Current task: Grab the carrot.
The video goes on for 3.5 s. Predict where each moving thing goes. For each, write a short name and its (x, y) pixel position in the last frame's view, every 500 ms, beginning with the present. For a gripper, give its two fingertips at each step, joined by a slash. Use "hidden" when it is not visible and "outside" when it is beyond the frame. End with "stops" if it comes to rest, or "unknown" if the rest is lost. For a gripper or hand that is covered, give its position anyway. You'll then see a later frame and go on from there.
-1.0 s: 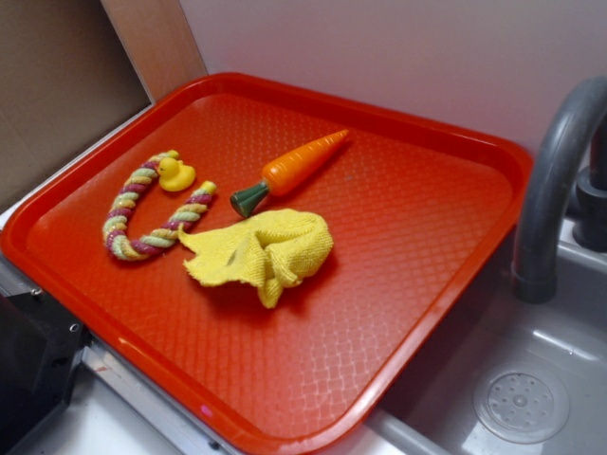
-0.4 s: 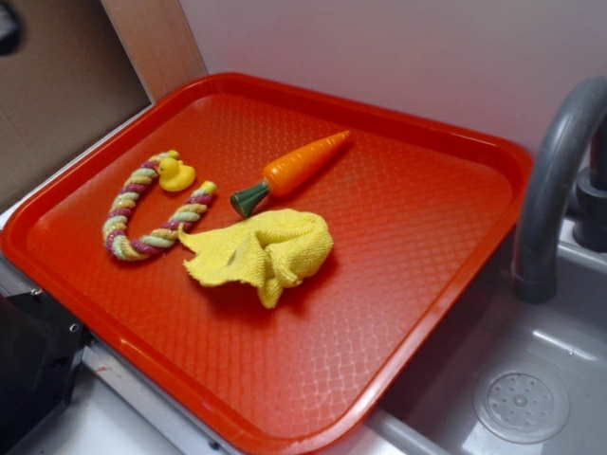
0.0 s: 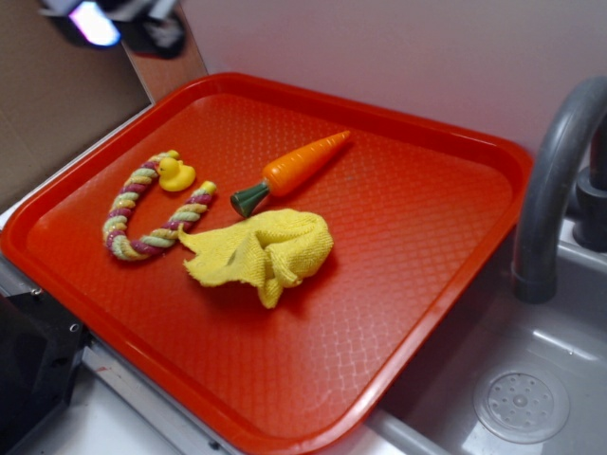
orange toy carrot: (289, 172) (289, 172) (289, 172) (289, 172) (290, 172) (290, 172) (261, 120) (232, 67)
robot's right gripper: (118, 38)/(171, 44) (241, 78)/(296, 92) (259, 111)/(309, 127) (262, 142)/(308, 164) (263, 160)/(307, 185) (269, 168)/(305, 190) (253, 142)/(286, 166) (192, 52)/(228, 70)

